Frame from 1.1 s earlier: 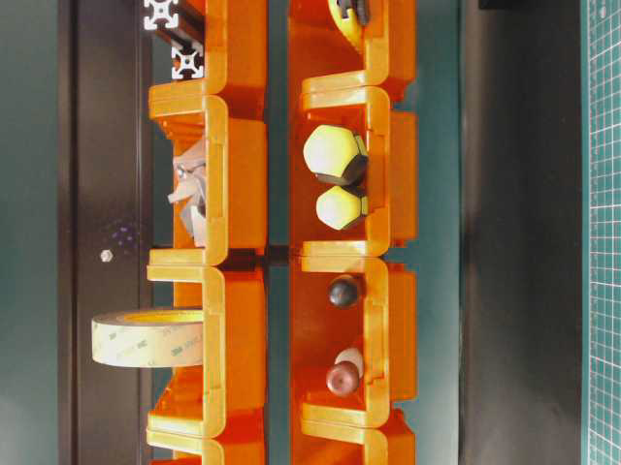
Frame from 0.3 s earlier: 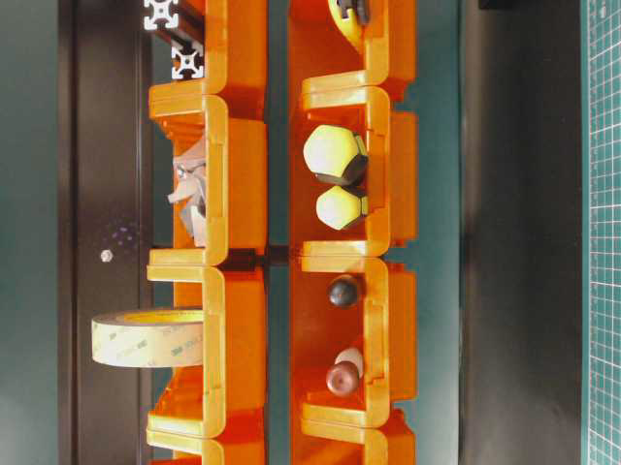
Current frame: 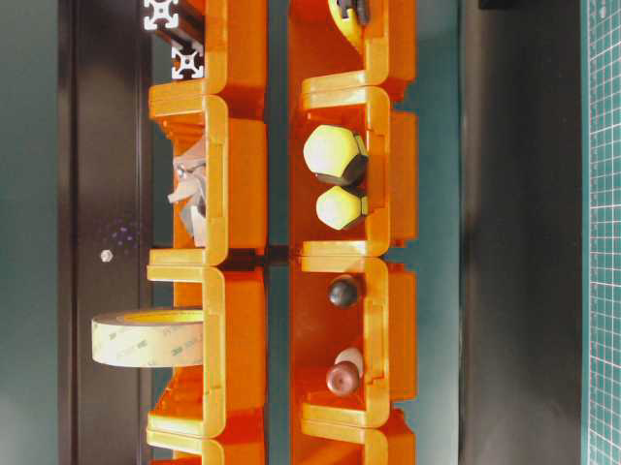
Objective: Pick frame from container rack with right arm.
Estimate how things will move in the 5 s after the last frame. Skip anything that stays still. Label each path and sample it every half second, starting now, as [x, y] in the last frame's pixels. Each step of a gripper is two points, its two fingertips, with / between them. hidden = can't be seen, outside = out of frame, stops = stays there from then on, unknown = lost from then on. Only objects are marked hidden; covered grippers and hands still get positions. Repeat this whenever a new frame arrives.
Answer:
black aluminium extrusion frame: [186, 29] [186, 29] [186, 29] [186, 29] [186, 29] [186, 29] [137, 24] [74, 17] [127, 39] [353, 104] [578, 169]
black robot gripper: outside outside outside outside outside [173, 41]/[219, 23] outside outside outside outside [517, 145]/[585, 87]

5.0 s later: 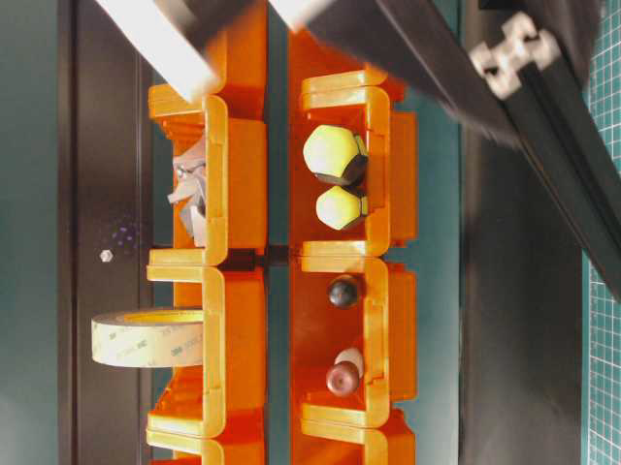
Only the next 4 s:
black aluminium extrusion frame: [578, 169] [598, 206] [613, 235] hidden hidden hidden hidden hidden hidden
black robot gripper: [517, 145]/[585, 87] [551, 199]/[605, 136] [581, 235]/[619, 169] [596, 203]/[619, 144] [611, 171]/[619, 119] [575, 127]/[576, 104] [361, 31]/[368, 19] outside outside

